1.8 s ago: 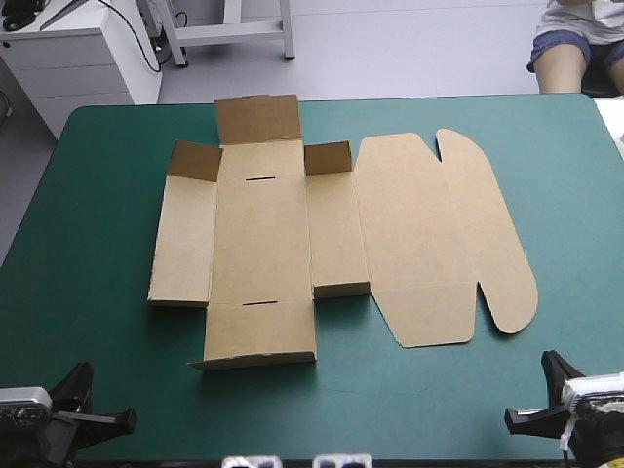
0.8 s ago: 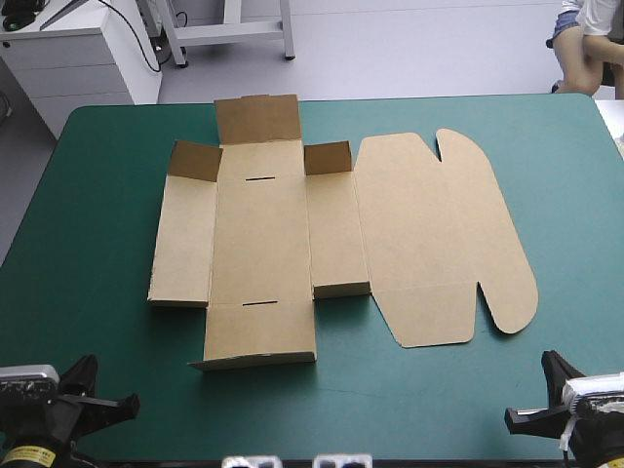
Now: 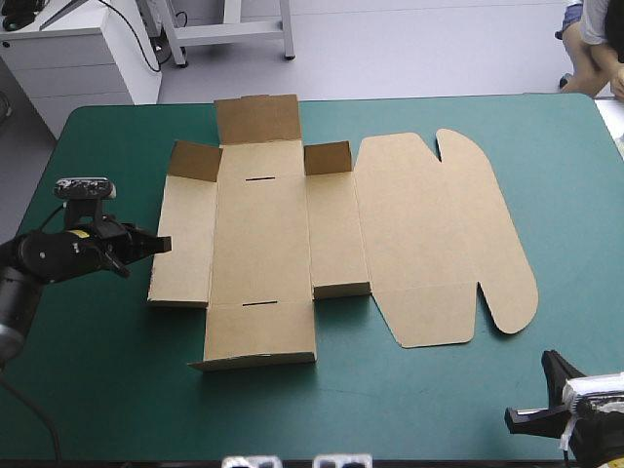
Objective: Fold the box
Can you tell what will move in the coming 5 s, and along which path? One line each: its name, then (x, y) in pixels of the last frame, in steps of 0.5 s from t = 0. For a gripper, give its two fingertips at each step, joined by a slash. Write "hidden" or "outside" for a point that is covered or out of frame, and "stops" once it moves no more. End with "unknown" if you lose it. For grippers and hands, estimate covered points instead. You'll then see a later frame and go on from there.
brown cardboard box: (331, 236) (331, 236) (331, 236) (331, 236) (331, 236) (333, 236) (307, 232) (307, 281) (296, 299) (315, 306) (331, 310)
left gripper: (169, 244)/(159, 246) (173, 248)/(159, 253) (177, 251)/(159, 261) (183, 252)/(161, 267) (197, 242)/(171, 267) (197, 257)/(190, 263) (164, 231)/(158, 232) (186, 215)/(181, 212) (221, 191)/(217, 185) (258, 175)/(256, 167) (285, 176)/(284, 167)

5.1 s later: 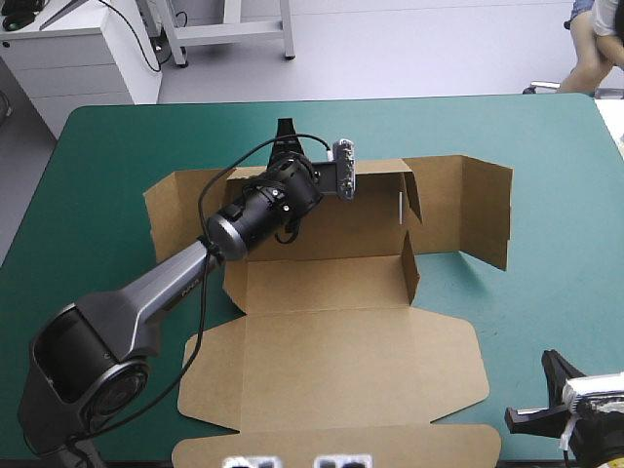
brown cardboard box: (332, 311) (335, 316) (338, 322) (341, 326) (340, 326) (340, 326) (340, 326) (337, 327) (333, 328) stops
left gripper: (288, 176)/(287, 168) (292, 188)/(292, 179) (296, 199)/(296, 189) (299, 207)/(299, 197) stops
right gripper: (509, 418)/(548, 352) (509, 418)/(548, 352) (509, 418)/(548, 352) (509, 416)/(548, 350) (514, 356)/(555, 314) (492, 212)/(519, 181) (458, 164)/(482, 156) (452, 207)/(470, 191) (446, 251)/(457, 225) (439, 292)/(445, 258) (424, 281)/(454, 253)

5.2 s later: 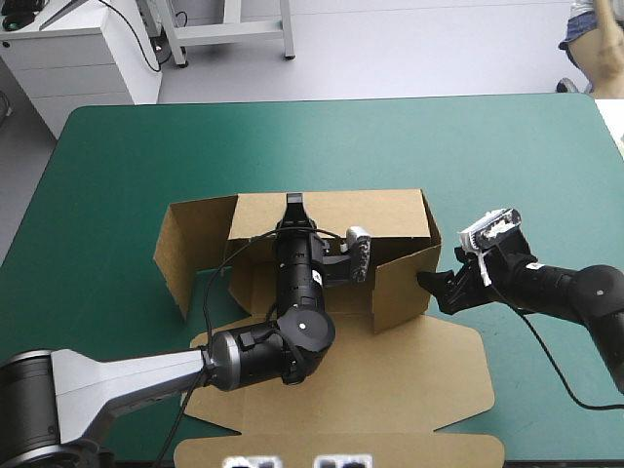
brown cardboard box: (330, 330) (329, 330) (332, 329) (342, 328) (353, 327) (350, 321) (349, 320) (357, 320) (352, 318) (355, 320) (361, 322)
left gripper: (294, 208)/(294, 198) (293, 209)/(293, 199) (296, 209)/(296, 199) (304, 229)/(303, 199) (313, 249)/(311, 200) (337, 300)/(340, 246) (324, 337)/(295, 223) (296, 324)/(244, 198) (208, 272)/(214, 193) (132, 242)/(134, 179) (101, 220)/(87, 189)
right gripper: (419, 278)/(457, 252) (389, 280)/(443, 253) (398, 258)/(443, 247) (399, 248)/(432, 240) (401, 238)/(420, 232) (398, 229)/(415, 223) (405, 222)/(418, 218) (419, 224)/(430, 220) (421, 223)/(432, 219) stops

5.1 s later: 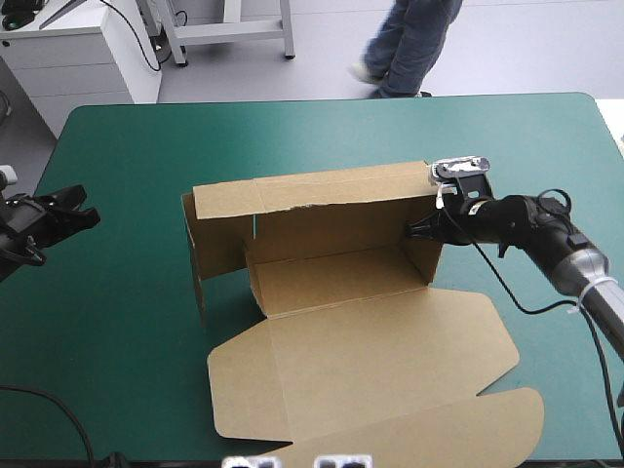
brown cardboard box: (362, 322) (370, 319) (365, 315) (360, 311) (357, 309) (357, 309) (358, 309) (364, 309) (380, 281) (359, 267) (376, 267)
left gripper: (97, 217)/(82, 191) (93, 209)/(79, 188) (93, 208)/(82, 190) (94, 206)/(84, 191) (95, 206)/(87, 192) (97, 208)/(91, 193) (98, 208)/(91, 193) (99, 208)/(94, 195) (103, 210)/(97, 201) (181, 216)/(178, 208) (237, 215)/(235, 207)
right gripper: (425, 222)/(436, 219) (433, 214)/(443, 212) (422, 206)/(443, 205) (411, 199)/(442, 198) (409, 188)/(450, 188) (420, 195)/(465, 193) (419, 231)/(460, 229) (426, 233)/(445, 231) (457, 209)/(466, 206) (449, 194)/(460, 192) (453, 196)/(464, 194)

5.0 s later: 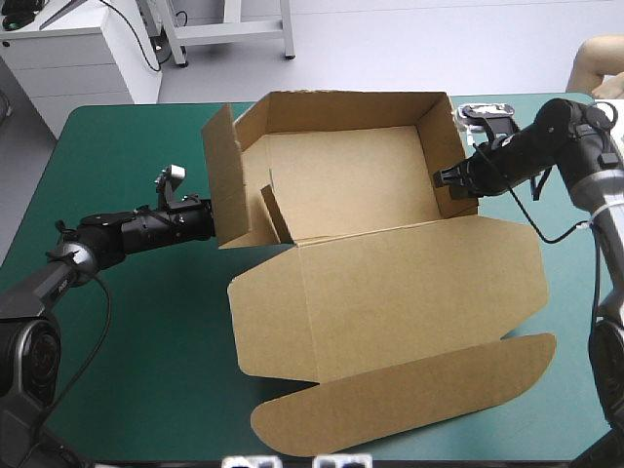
brown cardboard box: (377, 267) (389, 275) (388, 278) (390, 279) (392, 277) (395, 273) (390, 271) (387, 271) (385, 272) (397, 269) (402, 260)
left gripper: (240, 214)/(238, 207) (264, 201)/(261, 196) (269, 195)/(264, 201) (275, 192)/(264, 211) (286, 200)/(266, 217) (296, 206)/(271, 222) (293, 200)/(268, 214) (289, 200)/(264, 213) (286, 203)/(260, 216) (294, 206)/(270, 222) (291, 199)/(269, 215)
right gripper: (453, 196)/(464, 194) (450, 200)/(460, 198) (444, 201)/(455, 199) (446, 203)/(457, 200) (442, 194)/(453, 191) (436, 180)/(447, 177) (435, 180)/(446, 177) (433, 181)/(443, 178) (429, 181)/(440, 178) (436, 176)/(447, 173) (438, 171)/(449, 168)

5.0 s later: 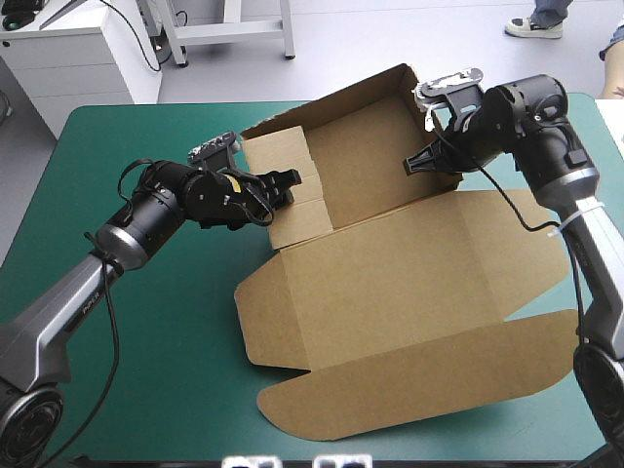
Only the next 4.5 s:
brown cardboard box: (402, 260) (401, 251) (396, 247) (398, 246) (395, 248) (362, 268) (349, 290) (350, 300) (349, 303) (344, 302)
left gripper: (292, 199)/(269, 215) (290, 191)/(267, 208) (289, 185)/(267, 200) (283, 189)/(267, 199) (277, 193)/(266, 199) (267, 194)/(255, 197) (268, 209)/(258, 210) (271, 222)/(260, 222) (272, 226)/(259, 227) (272, 225)/(242, 224)
right gripper: (438, 171)/(449, 168) (438, 166)/(449, 163) (438, 166)/(449, 163) (441, 164)/(452, 161) (441, 166)/(452, 163) (426, 191)/(436, 189) (423, 222)/(433, 220) (425, 234)/(436, 232) (425, 238)/(437, 236) (414, 238)/(447, 235)

